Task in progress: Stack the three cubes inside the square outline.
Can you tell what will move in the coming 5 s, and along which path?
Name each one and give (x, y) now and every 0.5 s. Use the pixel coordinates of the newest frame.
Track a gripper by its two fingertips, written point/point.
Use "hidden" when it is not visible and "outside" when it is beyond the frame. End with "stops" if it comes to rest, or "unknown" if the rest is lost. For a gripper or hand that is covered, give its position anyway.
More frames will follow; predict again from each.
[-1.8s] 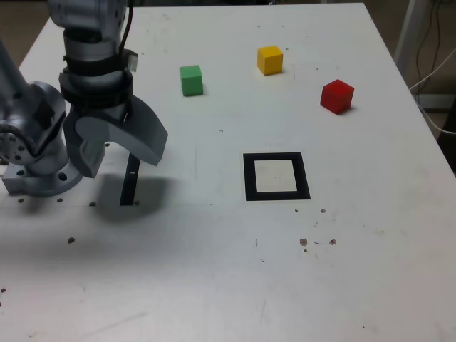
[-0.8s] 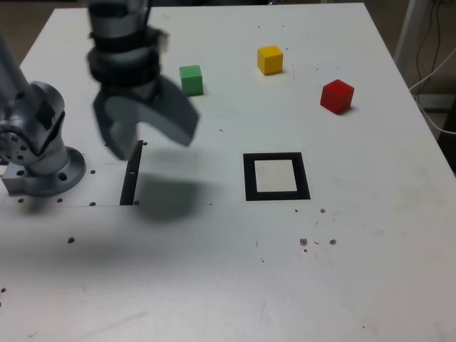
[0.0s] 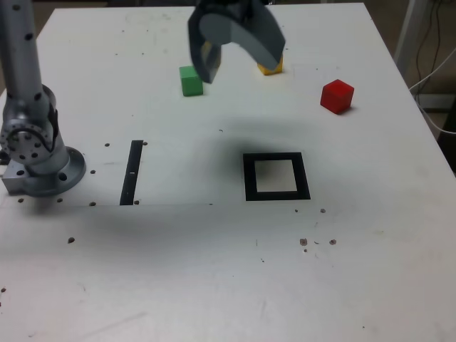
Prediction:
red cube: (337, 97) (337, 97) (337, 97) (337, 97) (337, 97) (337, 97) (337, 97) (333, 96) (328, 95) stops
gripper: (279, 86)/(216, 74) (323, 65)/(263, 48) (358, 77)/(302, 58) (365, 96)/(313, 75) (365, 107)/(316, 86) (362, 113)/(316, 93) (359, 116)/(316, 97) (352, 109)/(319, 95) (339, 104)/(320, 97) (325, 90)/(310, 85) (383, 74)/(324, 62)

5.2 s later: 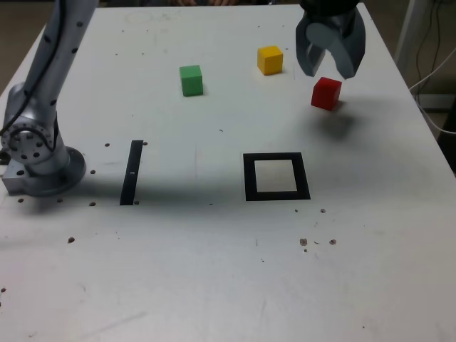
red cube: (326, 94) (326, 94) (326, 94) (326, 95) (325, 96) (321, 96) (304, 96) (275, 134) (271, 154) (271, 165) (272, 169)
gripper: (380, 79)/(322, 66) (366, 100)/(314, 81) (359, 109)/(313, 90) (356, 107)/(317, 91) (346, 104)/(321, 95) (336, 108)/(322, 103) (317, 97)/(303, 93) (274, 151)/(258, 149) (278, 168)/(262, 166) (278, 182)/(260, 181) (310, 186)/(259, 180)

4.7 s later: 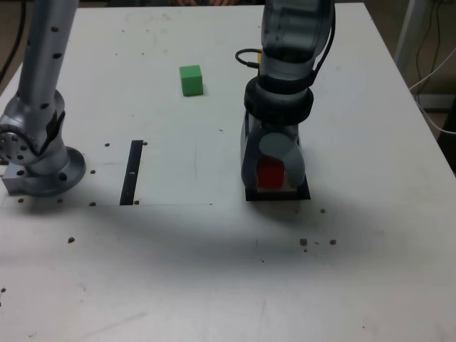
yellow cube: (270, 61) hidden hidden (270, 61) (270, 61) (270, 61) (271, 61) (273, 61) (273, 57) (277, 45) (280, 57)
gripper: (282, 184)/(260, 182) (320, 183)/(258, 176) (318, 145)/(254, 141) (315, 68)/(258, 69) (308, 40)/(257, 42) (301, 41)/(256, 43) (302, 61)/(263, 62) (289, 62)/(265, 63) (285, 67)/(267, 68) (278, 55)/(272, 55) (278, 72)/(271, 72)

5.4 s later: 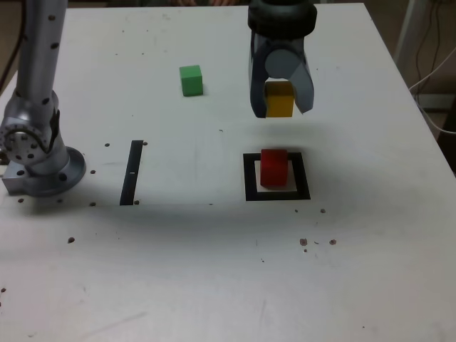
yellow cube: (279, 99) (266, 126) (265, 132) (270, 138) (271, 145) (271, 146) (275, 149) stops
gripper: (279, 111)/(270, 111) (264, 140)/(255, 139) (265, 146)/(256, 145) (269, 152)/(259, 152) (273, 157)/(260, 156) (302, 161)/(258, 157) (327, 159)/(261, 154) (310, 134)/(242, 133) (259, 84)/(199, 84) (229, 52)/(177, 51) (218, 70)/(169, 67)

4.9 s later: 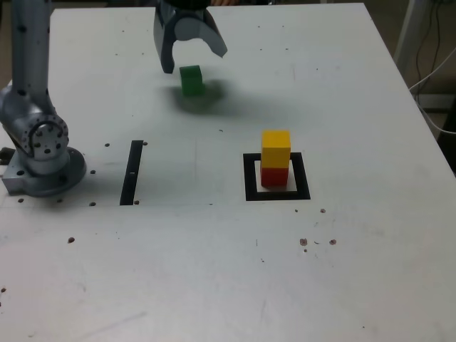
green cube: (191, 81) (191, 81) (198, 80) (197, 78) (197, 78) (200, 75) (235, 74) (258, 89) (268, 110) (271, 121) (273, 122)
gripper: (219, 67)/(169, 64) (219, 91)/(181, 88) (225, 91)/(189, 90) (218, 83)/(187, 83) (213, 87)/(188, 87) (206, 83)/(193, 83) (245, 78)/(229, 77) (261, 103)/(242, 102) (283, 129)/(264, 127) (275, 133)/(256, 131) (281, 135)/(262, 133)

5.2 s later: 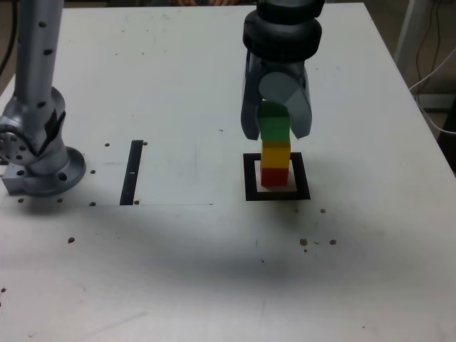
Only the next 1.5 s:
gripper: (282, 134)/(263, 132) (289, 140)/(262, 136) (324, 143)/(257, 134) (313, 118)/(243, 115)

